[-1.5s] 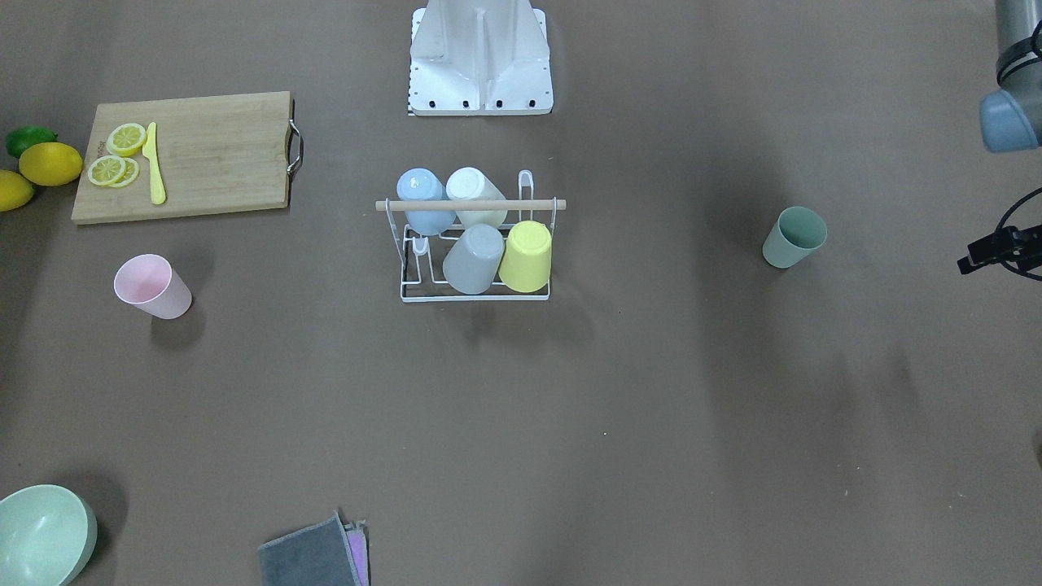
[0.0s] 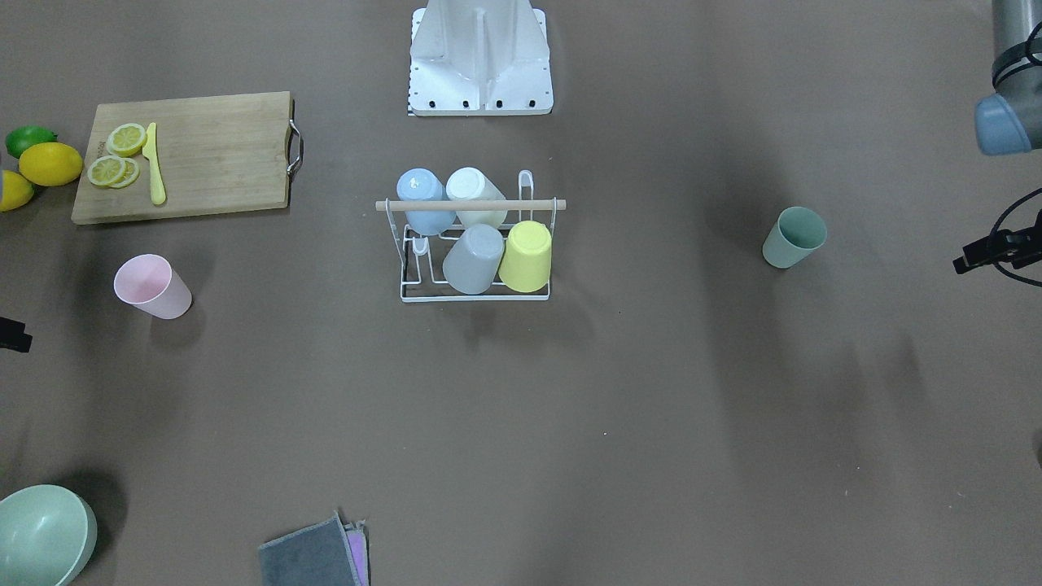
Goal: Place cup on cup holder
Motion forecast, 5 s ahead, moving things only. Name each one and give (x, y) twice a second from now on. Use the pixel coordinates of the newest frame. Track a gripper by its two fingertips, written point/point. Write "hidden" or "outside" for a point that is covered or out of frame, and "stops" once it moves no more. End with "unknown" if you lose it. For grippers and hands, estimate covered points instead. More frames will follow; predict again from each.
robot's left gripper: (1010, 265)/(958, 268) (1031, 300)/(969, 301) outside/(980, 355) outside/(985, 413) (999, 362)/(934, 384) (904, 319)/(844, 337) (859, 290)/(801, 301) (850, 268)/(793, 276) (827, 256)/(772, 261) (825, 240)/(772, 244) (817, 230)/(768, 234)
robot's right gripper: (27, 345)/outside (106, 350)/(33, 351) (155, 343)/(87, 346) (162, 334)/(94, 343) (161, 324)/(94, 332) (168, 321)/(102, 330) (178, 317)/(114, 325) (181, 310)/(118, 317) (186, 301)/(126, 306) (186, 296)/(128, 301) (185, 293)/(135, 297)

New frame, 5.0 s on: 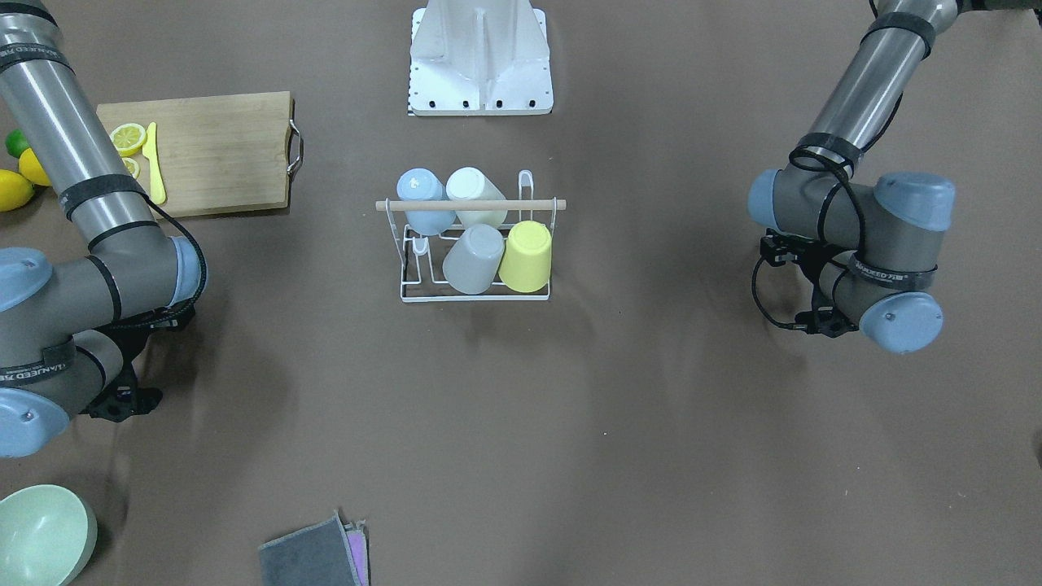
pink cup: hidden hidden hidden (139, 317) (143, 320) (126, 293) (115, 265) (152, 263) (188, 261) (227, 257) (282, 239)
green cup: hidden hidden hidden (837, 305) (831, 375) (814, 393) (783, 385) (699, 296) (614, 208) (540, 131) (538, 140)
robot's left gripper: (817, 230)/(768, 234) (810, 229)/(772, 233) (822, 248)/(785, 255) (848, 314)/(810, 319) (849, 384)/(809, 388) (829, 437)/(786, 437) (817, 414)/(769, 398) (758, 338)/(708, 295) (626, 223)/(577, 175) (549, 156)/(510, 114) (553, 174)/(516, 140)
robot's right gripper: (185, 293)/(135, 297) (162, 304)/(118, 311) (158, 309)/(119, 324) (172, 314)/(147, 341) (172, 301)/(161, 342) (159, 257)/(171, 313) (115, 235)/(134, 293) (86, 237)/(96, 290) (153, 228)/(155, 272) (231, 219)/(235, 259) (291, 212)/(300, 252)

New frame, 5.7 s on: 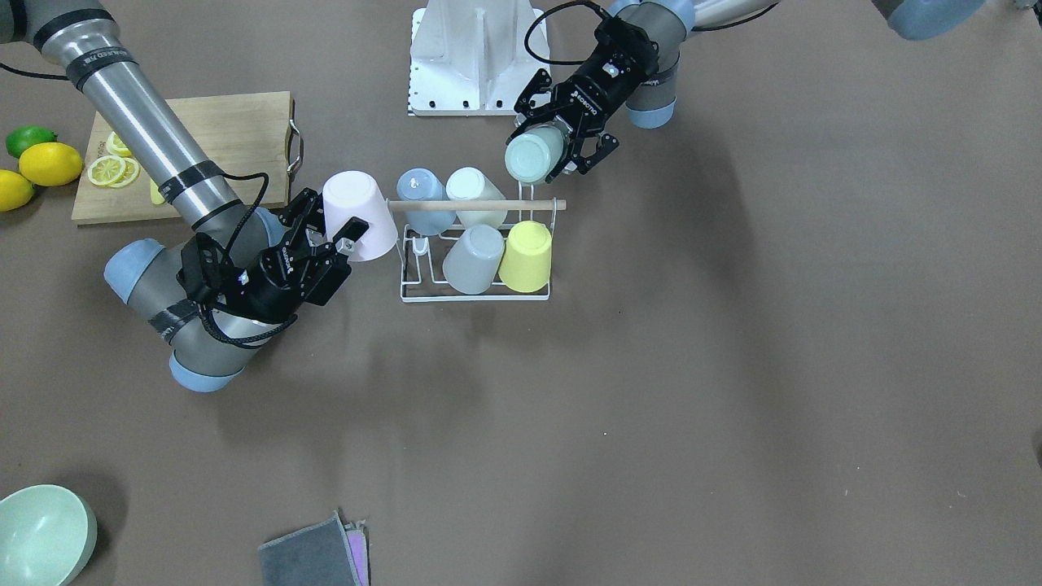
pink cup: (358, 215) (380, 217) (403, 219) (417, 227) (424, 242) (420, 255) stops
green cup: (536, 153) (532, 167) (529, 182) stops
robot's left gripper: (545, 180)/(509, 147) (539, 186)/(504, 154) (547, 188)/(503, 150) (552, 189)/(502, 147) (583, 205)/(524, 164) (734, 301)/(646, 282) (943, 406)/(848, 413) (1024, 400)/(942, 409) (1019, 358)/(952, 357) outside/(1037, 300) outside
robot's right gripper: (350, 181)/(364, 218) (376, 180)/(392, 218) (400, 183)/(418, 221) (412, 193)/(430, 230) (417, 193)/(438, 236) (399, 197)/(423, 253) (353, 238)/(385, 318) (279, 287)/(324, 352) (222, 311)/(252, 339) (193, 286)/(197, 300) (158, 250)/(147, 266)

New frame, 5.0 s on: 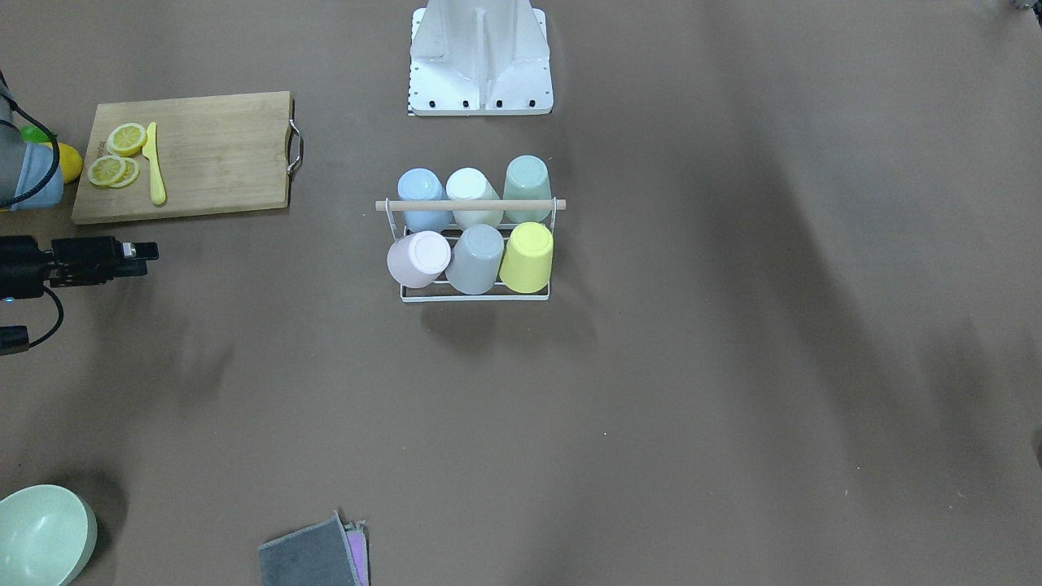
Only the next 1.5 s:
robot's right gripper: (159, 250)/(147, 266) (101, 231)/(74, 256) outside outside

